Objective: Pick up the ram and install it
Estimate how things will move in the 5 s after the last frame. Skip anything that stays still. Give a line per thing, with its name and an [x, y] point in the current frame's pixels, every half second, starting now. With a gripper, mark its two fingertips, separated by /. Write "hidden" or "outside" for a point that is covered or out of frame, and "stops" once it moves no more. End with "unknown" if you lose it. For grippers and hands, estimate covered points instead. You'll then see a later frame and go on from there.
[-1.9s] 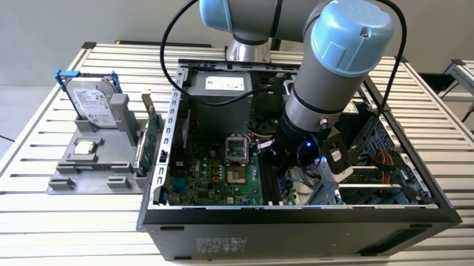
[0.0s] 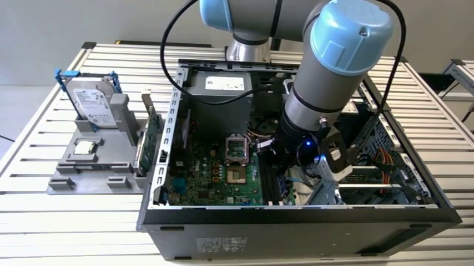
gripper: [280, 171]/[280, 171] [280, 171]/[280, 171] [279, 171]/[279, 171] [278, 171]/[278, 171] [278, 171]/[278, 171] [278, 172]/[278, 172] [278, 172]/[278, 172] [278, 172]/[278, 172] [297, 170]/[261, 169] [299, 169]/[259, 169] [301, 167]/[260, 166]

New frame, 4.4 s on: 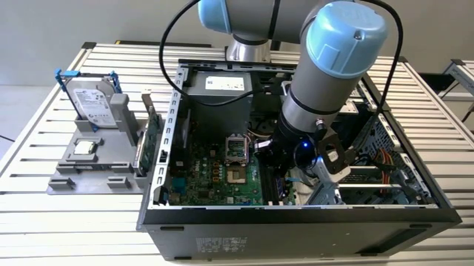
gripper: [299, 169]/[259, 169] [300, 168]/[259, 167] [302, 163]/[261, 162] [304, 160]/[262, 159] [304, 160]/[262, 159] [281, 163]/[281, 163] stops

